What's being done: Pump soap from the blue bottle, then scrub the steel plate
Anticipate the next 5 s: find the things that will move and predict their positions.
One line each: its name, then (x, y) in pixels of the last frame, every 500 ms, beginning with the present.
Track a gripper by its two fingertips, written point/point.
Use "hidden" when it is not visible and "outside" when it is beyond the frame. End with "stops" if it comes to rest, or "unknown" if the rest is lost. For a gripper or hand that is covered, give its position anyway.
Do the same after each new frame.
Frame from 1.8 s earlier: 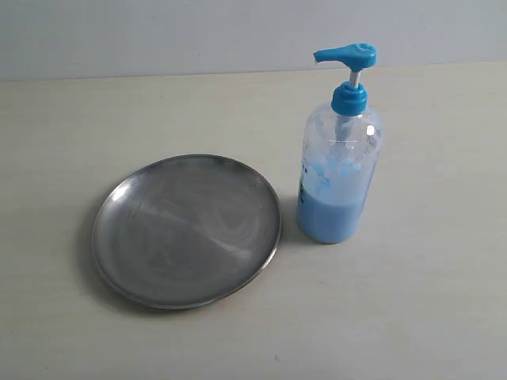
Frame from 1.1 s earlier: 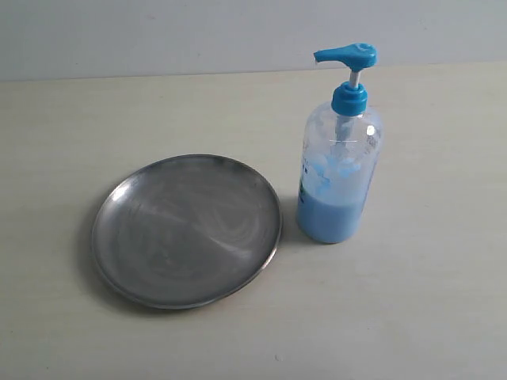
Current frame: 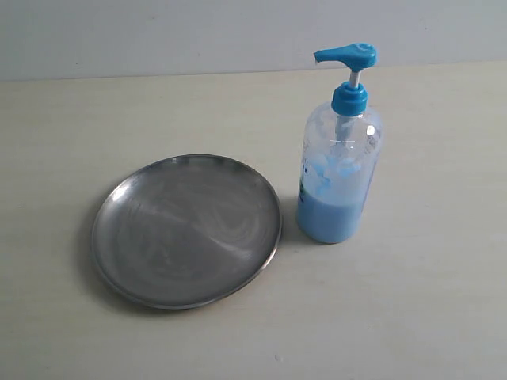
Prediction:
robot's right gripper: outside outside outside outside outside outside outside (502, 131)/(502, 131) (472, 201)/(473, 200) (455, 220)/(455, 220) (389, 197)/(389, 196)

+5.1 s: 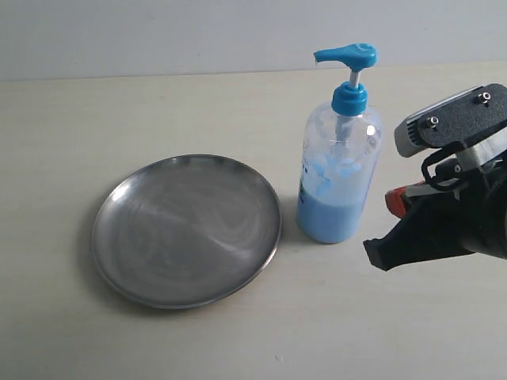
robot's right gripper: (388, 200)/(389, 200) (393, 257)/(394, 256) (337, 230)/(337, 230) (372, 184)/(372, 183) (371, 203)/(372, 203) (341, 201)/(391, 178) (309, 195)/(384, 167) (300, 169)/(376, 151) (298, 153)/(373, 142) (290, 153)/(364, 140) (302, 141)/(367, 131)

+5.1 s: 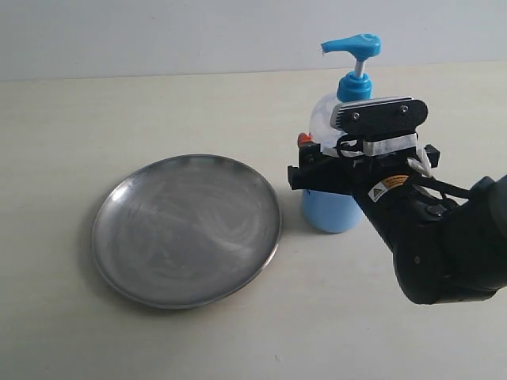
blue soap pump bottle: (344, 146) (338, 147) (330, 148) (324, 149) (317, 150) (311, 151) (309, 151) (307, 151) (305, 150) (305, 151) (301, 152)
robot's right gripper: (303, 141)/(367, 131) (298, 142)/(361, 131) (285, 148)/(347, 131) (283, 151)/(344, 133) (274, 156)/(333, 132) (271, 159)/(329, 131) (265, 162)/(322, 130) (264, 165)/(319, 129) (268, 164)/(323, 128) (268, 162)/(324, 127) (260, 164)/(315, 128)

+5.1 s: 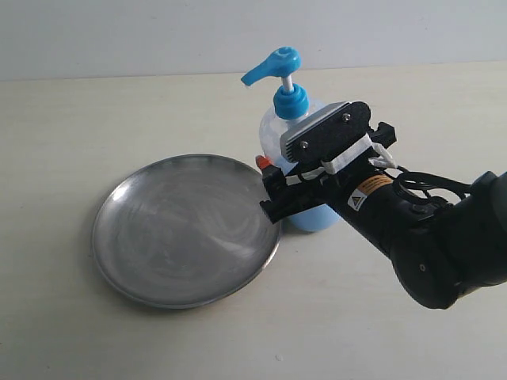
robot's left gripper: outside outside outside outside outside (34, 77)/(35, 77) (108, 41)/(109, 41) (197, 11)/(197, 11) (261, 31)/(261, 31) (284, 43)/(284, 43) (287, 47)/(288, 47)

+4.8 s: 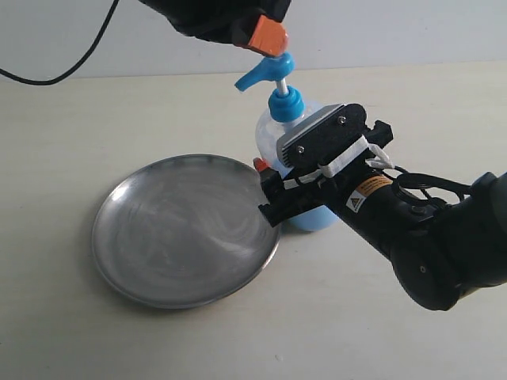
blue soap pump bottle: (297, 154) (297, 154) (297, 154) (298, 154) (297, 154) (298, 154) (302, 154) (306, 154) (302, 152) (316, 149) (340, 141)
robot's left gripper: (285, 40)/(286, 40) (281, 44)/(281, 44) (278, 50)/(279, 50) (280, 52)/(280, 52) (291, 55)/(292, 55) (290, 57)/(291, 57) (297, 71)/(298, 71) (302, 81)/(303, 81) (293, 48)/(294, 48) outside outside
robot's right gripper: (259, 165)/(313, 127) (258, 165)/(312, 127) (257, 166)/(311, 127) (257, 165)/(311, 127) (257, 165)/(311, 127) (257, 165)/(311, 127) (259, 163)/(314, 126) (263, 160)/(318, 126) (263, 160)/(319, 125) (279, 152)/(338, 123) (297, 140)/(359, 123)

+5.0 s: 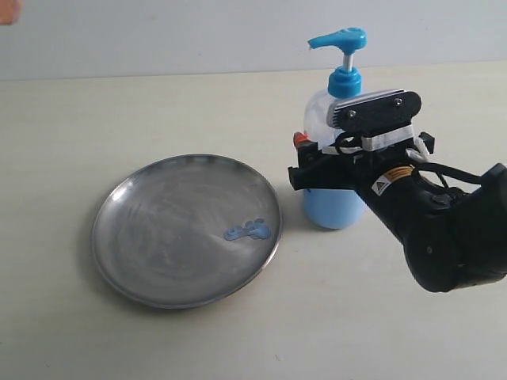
robot's right gripper: (297, 140)/(359, 123) (300, 137)/(361, 123) (298, 138)/(359, 120) (302, 136)/(363, 119) (297, 136)/(368, 116) (297, 118)/(372, 99) (300, 95)/(380, 71) (302, 102)/(382, 68) (308, 158)/(384, 118) (300, 231)/(368, 189) (374, 184)/(410, 158)

